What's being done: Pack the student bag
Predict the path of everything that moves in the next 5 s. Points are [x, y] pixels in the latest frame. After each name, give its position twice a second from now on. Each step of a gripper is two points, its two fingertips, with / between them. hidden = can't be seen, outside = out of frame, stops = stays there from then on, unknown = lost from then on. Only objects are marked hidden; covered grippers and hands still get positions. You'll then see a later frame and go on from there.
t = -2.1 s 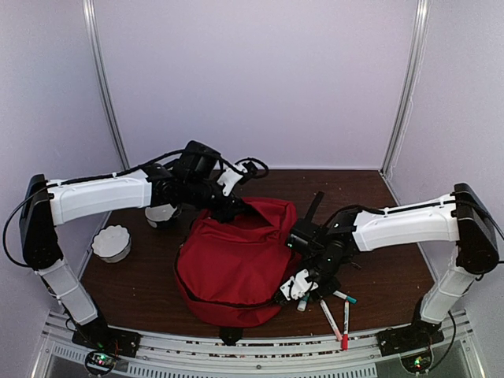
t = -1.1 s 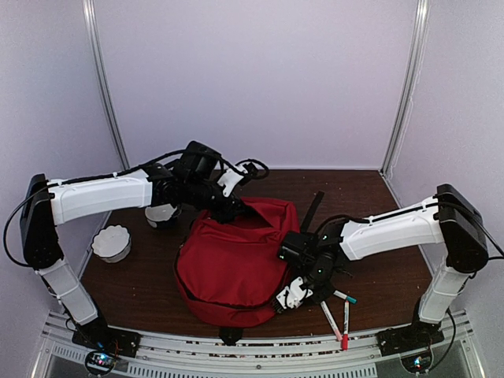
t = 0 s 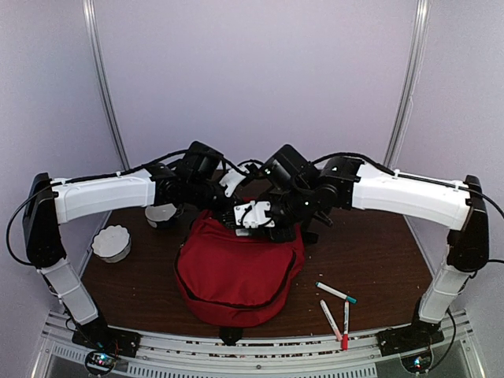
white and green glue stick: [249, 232] hidden hidden [238, 219] [238, 219] [239, 219] [239, 219] [239, 219] [239, 219] hidden hidden
white marker with teal cap: [336, 292] [336, 292] [336, 292] [336, 292] [336, 292] [336, 292] [337, 290] [338, 281] [339, 274] stops
robot's right gripper: [254, 236]/[253, 228] [249, 225]/[249, 217] [252, 232]/[251, 217] [276, 225]/[278, 209] [343, 280]/[341, 266] [346, 297]/[342, 284] [339, 296]/[337, 284] [342, 282]/[341, 274] [341, 278]/[340, 269] [339, 278]/[339, 273] [317, 235]/[317, 230]

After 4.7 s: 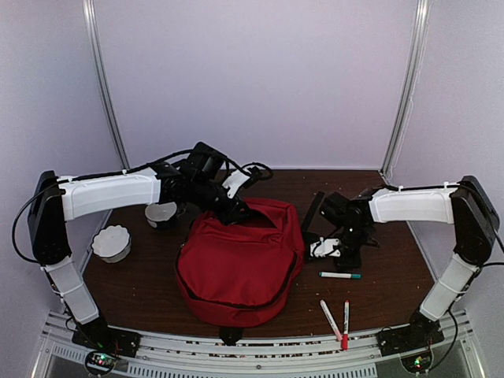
white marker with teal cap: [340, 275] [340, 275] [340, 275] [340, 276] [322, 255] [283, 230] [254, 226] hidden [248, 224] stops
robot's right gripper: [338, 272]/[338, 267] [321, 250]/[320, 241] [340, 278]/[339, 268] [339, 279]/[339, 275] [330, 260]/[330, 257] [267, 229]/[266, 225] [249, 226]/[248, 222] [250, 228]/[250, 217] [264, 226]/[264, 212] [336, 290]/[330, 276] [340, 316]/[334, 308]

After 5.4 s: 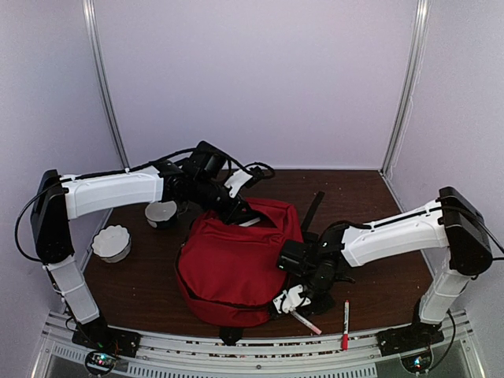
white marker with red cap: [346, 324] [346, 324] [346, 325] hidden hidden [294, 255] [260, 223] [251, 224] hidden hidden hidden
robot's right gripper: [307, 315]/[303, 308] [335, 319]/[325, 308] [354, 334]/[341, 325] [344, 327]/[337, 321] [346, 322]/[343, 319] [292, 257]/[290, 254] [257, 225]/[257, 221] [248, 225]/[247, 221] [259, 234]/[258, 227] [261, 228]/[262, 216] [265, 226]/[267, 214]

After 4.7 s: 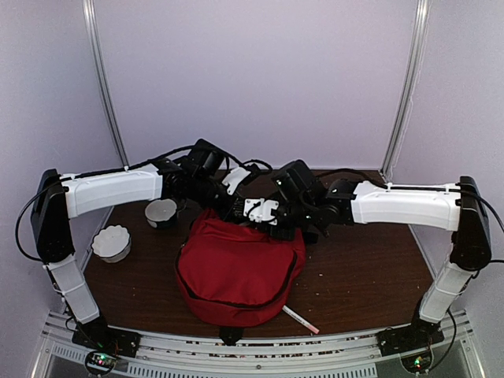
white marker with pink cap: [301, 320] [301, 320] [301, 320] hidden hidden hidden [304, 306] [305, 308] [284, 270] [258, 230] [244, 217]
robot's right gripper: [260, 227]/[262, 216] [274, 230]/[276, 217] [308, 322]/[303, 311] [297, 328]/[291, 314] [300, 317]/[296, 304] [307, 311]/[304, 298] [299, 314]/[296, 301] [297, 312]/[296, 308] [276, 279]/[276, 275] [249, 216]/[248, 212] [238, 213]/[237, 209]

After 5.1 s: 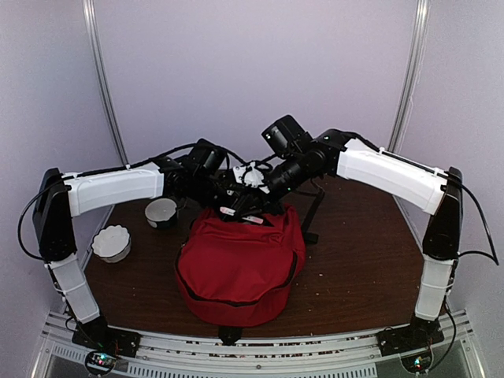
red backpack: [239, 261] [239, 261] [239, 261] [239, 261] [239, 261] [239, 261] [240, 261] [241, 261] [248, 263] [260, 271] [261, 273]
robot's left gripper: [250, 214]/[251, 216] [250, 213]/[252, 215] [250, 213]/[251, 214] [250, 211]/[251, 213] [251, 211]/[253, 213] [235, 206]/[243, 214] [195, 229]/[207, 236] [197, 252]/[206, 255] [210, 254]/[210, 254] [227, 271]/[233, 276] [192, 253]/[204, 252]
robot's right gripper: [237, 215]/[236, 211] [242, 225]/[240, 221] [243, 222]/[242, 218] [252, 228]/[250, 219] [256, 219]/[257, 205] [259, 238]/[258, 224] [263, 240]/[262, 230] [288, 267]/[287, 260] [294, 263]/[293, 255] [290, 222]/[292, 212] [242, 233]/[243, 219]

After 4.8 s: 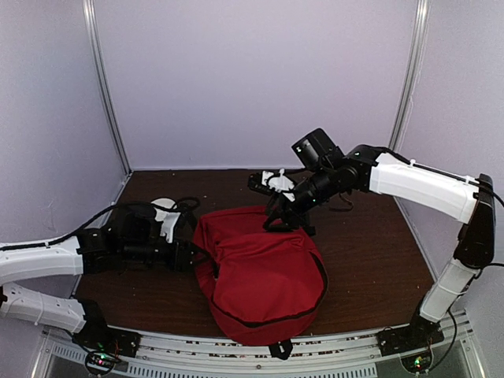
robot's left gripper: [198, 252]/[209, 256] [204, 257]/[213, 251] [225, 244]/[225, 244] [222, 227]/[222, 227] [219, 229]/[219, 229] [219, 228]/[219, 228] [213, 225]/[218, 225] [218, 232]/[226, 233] [232, 237]/[236, 238] [227, 235]/[227, 235] [219, 238]/[220, 238]
robot's right gripper: [265, 227]/[266, 214] [233, 253]/[234, 239] [249, 265]/[249, 256] [260, 264]/[258, 251] [233, 232]/[236, 224] [227, 238]/[230, 236] [238, 219]/[238, 219] [236, 212]/[236, 212] [236, 213]/[236, 213] [256, 215]/[256, 215] [287, 217]/[287, 217]

